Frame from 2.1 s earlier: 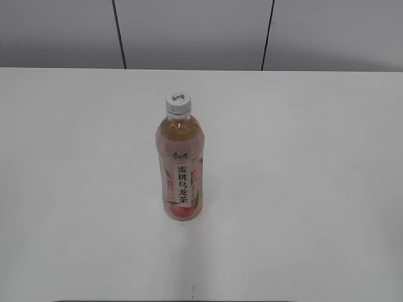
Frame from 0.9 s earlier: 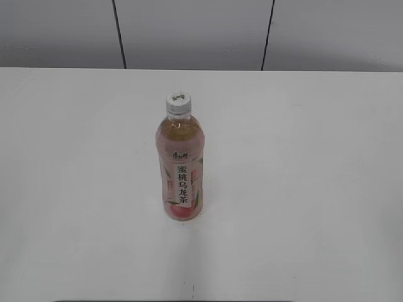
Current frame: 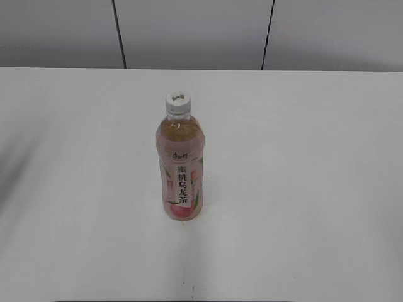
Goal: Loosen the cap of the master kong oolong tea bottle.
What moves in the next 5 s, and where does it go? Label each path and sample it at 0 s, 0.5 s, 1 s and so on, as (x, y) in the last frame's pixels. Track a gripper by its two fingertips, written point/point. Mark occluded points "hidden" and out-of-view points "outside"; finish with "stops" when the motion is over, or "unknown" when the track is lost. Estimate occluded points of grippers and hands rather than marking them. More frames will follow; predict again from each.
robot's left gripper: outside outside/(8, 38) (66, 53)/(85, 60) (104, 96)/(118, 119) (120, 106)/(132, 133) (137, 100)/(152, 128) (142, 124)/(157, 147) (165, 145)/(181, 169) (173, 126)/(190, 149) (187, 121)/(205, 146) (185, 115)/(205, 137)

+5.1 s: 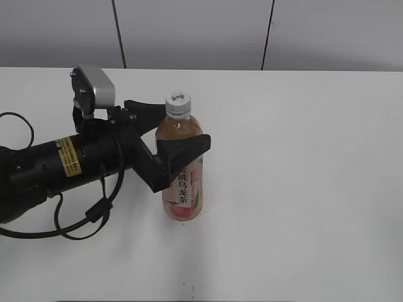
robot's left gripper: (185, 115)/(204, 137) (186, 140)/(204, 160) (186, 140)/(204, 160) (188, 138)/(206, 159) stops
robot's right gripper: outside outside outside outside outside outside outside outside outside outside (353, 44)/(390, 39)

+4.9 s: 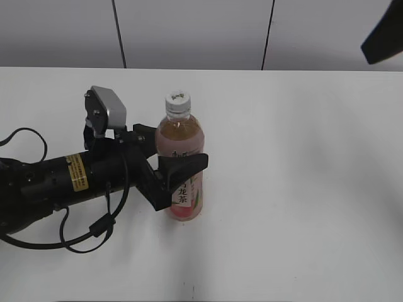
robot's right gripper: (373, 56)/outside (280, 44)/(320, 41) (235, 79)/(266, 67) (218, 53)/(253, 50) (176, 68)/(211, 67) (155, 88)/(190, 82) (165, 86)/(199, 78) (161, 99)/(193, 91) (159, 100)/(188, 94) (159, 109)/(189, 101) (164, 105)/(188, 99)

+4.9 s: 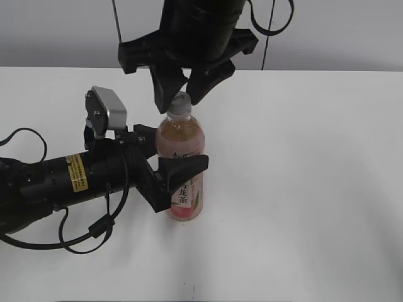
white bottle cap: (179, 103) (177, 103) (176, 104) (175, 105) (174, 106) (173, 105) (177, 108) (179, 111) stops
pink oolong tea bottle: (181, 162) (181, 162) (182, 162) (182, 162) (182, 163) (182, 164) (185, 168) stops
robot's left gripper: (191, 141)/(205, 159) (191, 141)/(205, 159) (191, 141)/(205, 159) (192, 143)/(206, 161) (193, 145)/(206, 163) (193, 145)/(205, 163) (196, 148)/(208, 169) stops
robot's right gripper: (163, 106)/(189, 99) (168, 106)/(185, 99) (171, 110)/(177, 95) (177, 111)/(171, 93) (181, 109)/(166, 95) (176, 105)/(167, 99) (178, 120)/(161, 84) (150, 108)/(173, 82) (163, 109)/(195, 95) (168, 115)/(192, 104) (171, 117)/(185, 105)

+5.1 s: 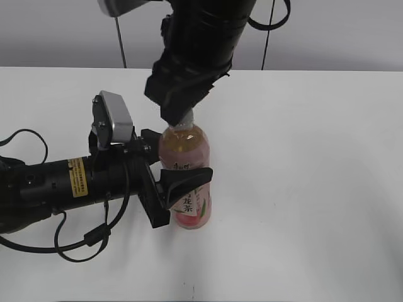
white bottle cap: (181, 111) (180, 112) (180, 111) (181, 109) (186, 102) (191, 95) (228, 74) (306, 118) (331, 193) (327, 210) (323, 216)
robot's right gripper: (172, 117)/(184, 104) (181, 119)/(175, 101) (189, 115)/(169, 102) (192, 109)/(169, 105) (195, 106)/(172, 103) (199, 93)/(176, 89) (230, 83)/(217, 67) (305, 111)/(308, 98) (327, 202)/(337, 192) (315, 224)/(329, 212) (327, 205)/(357, 192)

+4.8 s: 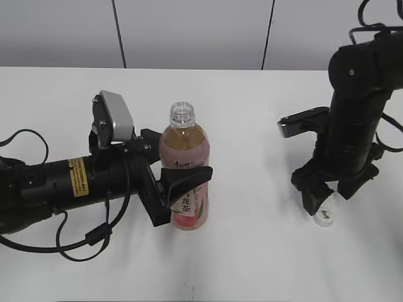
robot's left gripper: (196, 148)/(208, 168) (196, 148)/(208, 168) (196, 148)/(208, 168) (195, 145)/(209, 171) (194, 130)/(210, 155) (189, 97)/(207, 120) (169, 67)/(191, 91) (93, 33)/(124, 64) outside/(29, 110) outside outside
robot's right gripper: (310, 214)/(338, 200) (365, 202)/(399, 188) outside outside outside stops

